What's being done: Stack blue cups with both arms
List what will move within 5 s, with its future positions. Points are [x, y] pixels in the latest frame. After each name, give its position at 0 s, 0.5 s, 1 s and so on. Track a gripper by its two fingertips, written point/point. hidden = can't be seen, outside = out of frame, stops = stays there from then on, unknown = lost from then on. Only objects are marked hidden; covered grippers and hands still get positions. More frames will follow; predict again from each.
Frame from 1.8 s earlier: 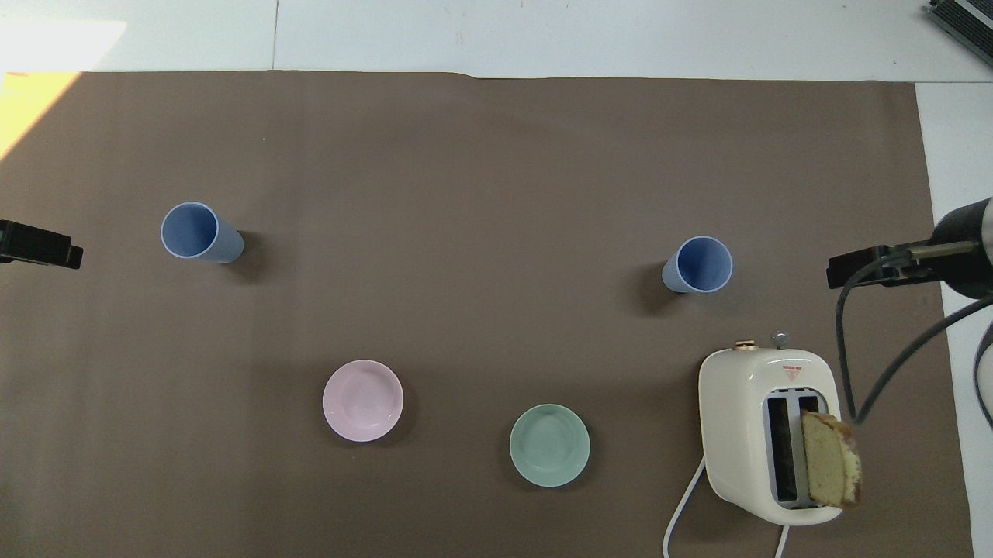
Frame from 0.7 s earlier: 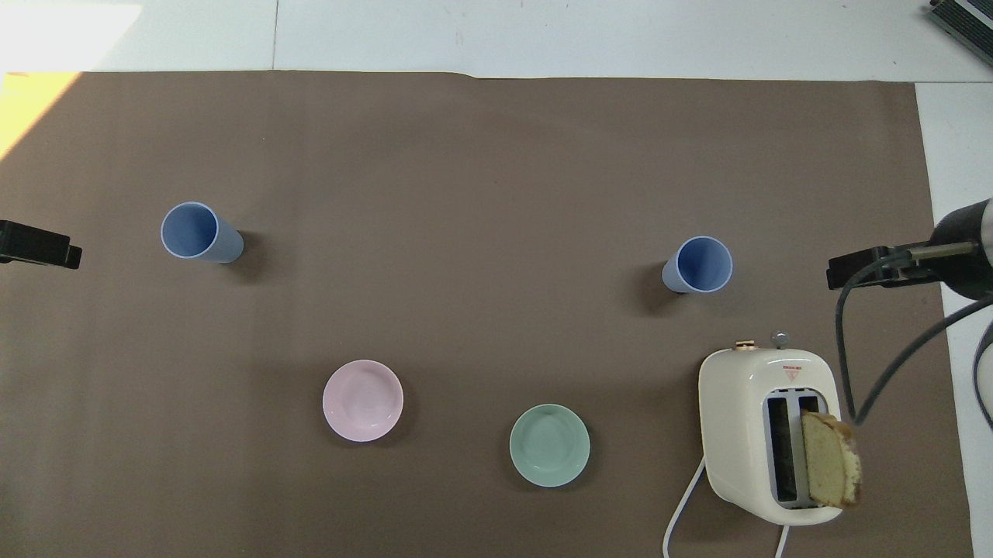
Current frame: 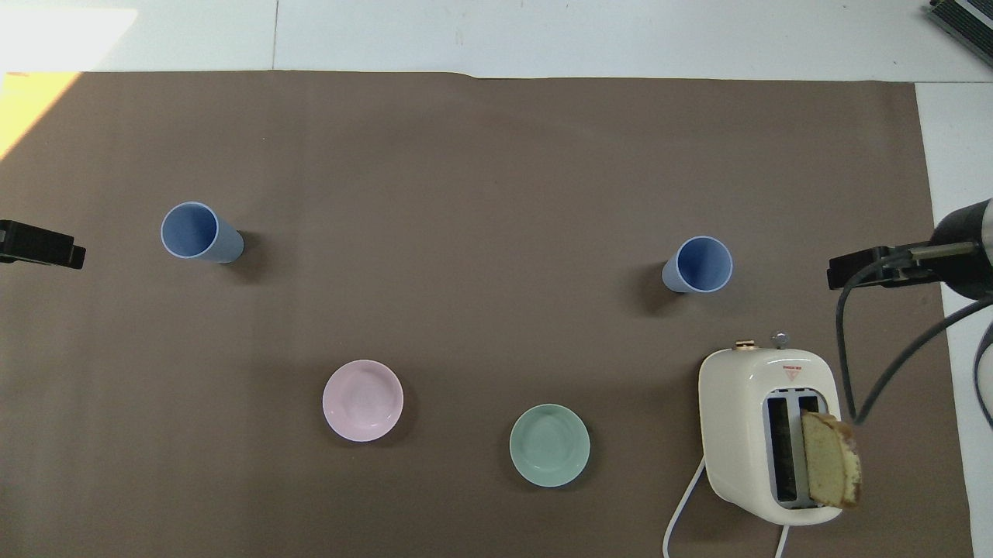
robot's left gripper: [71, 256]/outside [73, 256]/outside [73, 256]/outside [74, 256]/outside [73, 256]/outside [67, 257]/outside [70, 255]/outside [68, 239]/outside [98, 245]/[21, 234] [133, 243]/[64, 232] [169, 228]/[107, 221]

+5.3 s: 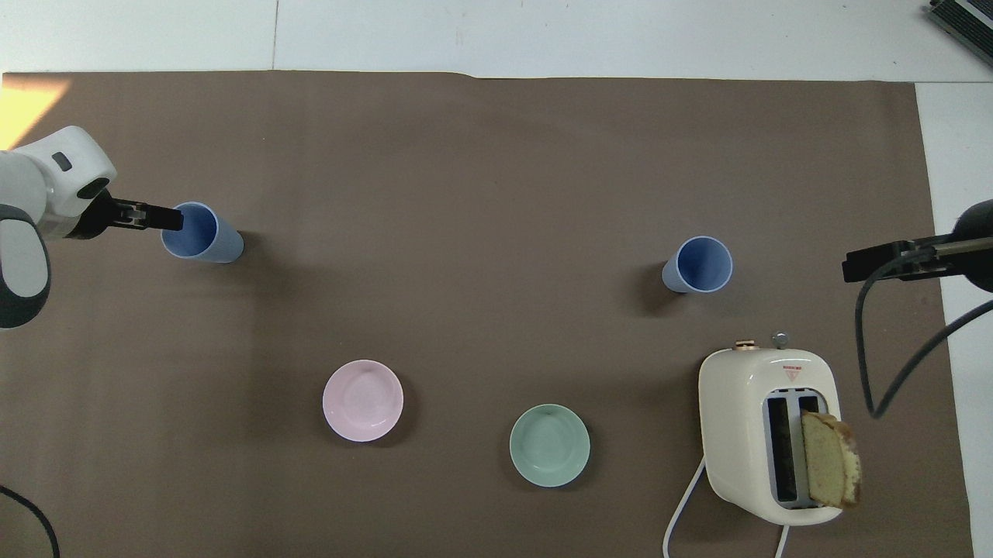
blue cup: [200, 233] [200, 233] [207, 235] [277, 228] [329, 241] [441, 273] stops
robot's left gripper: [178, 215]/[119, 211] [184, 235]/[144, 232] [171, 230]/[168, 230] [276, 233]/[274, 233] [384, 261]/[381, 261] [415, 273]/[413, 274] [429, 270]/[397, 273] [373, 256]/[311, 261] [206, 239]/[132, 235] [110, 236]/[28, 230] [84, 240]/outside
robot's right gripper: [930, 266]/[846, 273] [930, 266]/[846, 273] [930, 266]/[846, 273] [930, 266]/[846, 273] [929, 267]/[845, 274] [925, 269]/[842, 276] [910, 261]/[829, 268] [838, 256]/[770, 262] [764, 242]/[708, 246] [733, 255]/[684, 258] [712, 254]/[706, 254]

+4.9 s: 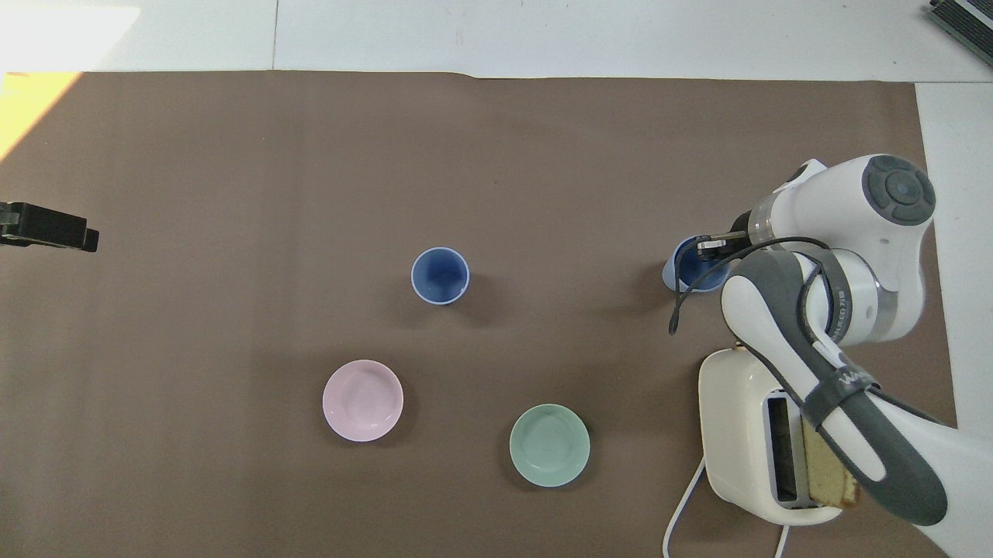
blue cup: [698, 265] [695, 237] [581, 232] [493, 241] [453, 248] [436, 260] [440, 272] stops
robot's right gripper: [711, 255]/[700, 255] [710, 233]/[707, 233] [598, 230]/[595, 229] [512, 251]/[508, 251] [484, 255]/[480, 255] [464, 266]/[461, 265] [468, 260]/[451, 257] [503, 258]/[440, 248] [641, 241]/[566, 229] [836, 242]/[739, 239] [902, 235]/[813, 236]

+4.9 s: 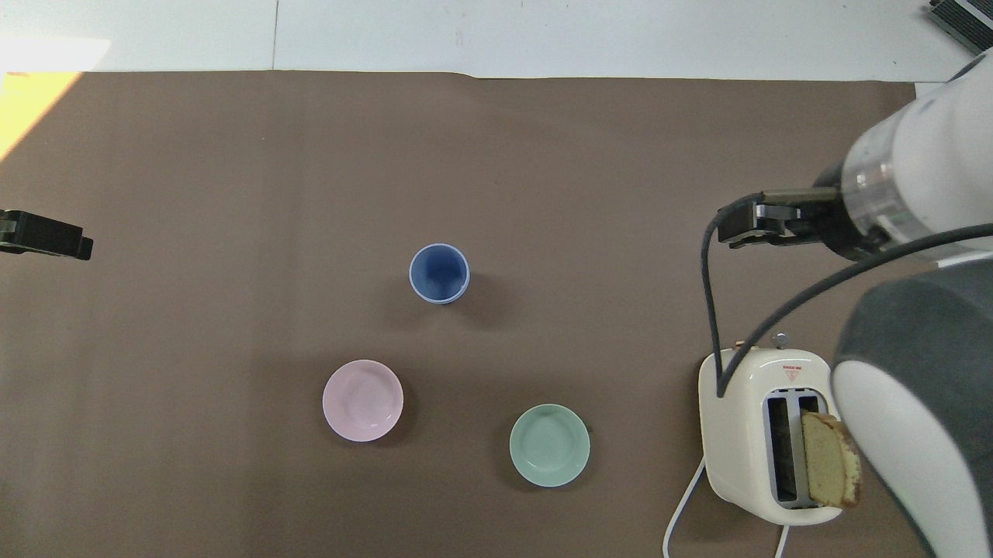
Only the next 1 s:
robot's right gripper: [906, 234]/[813, 235] [883, 238]/[797, 240] [887, 242]/[800, 244]

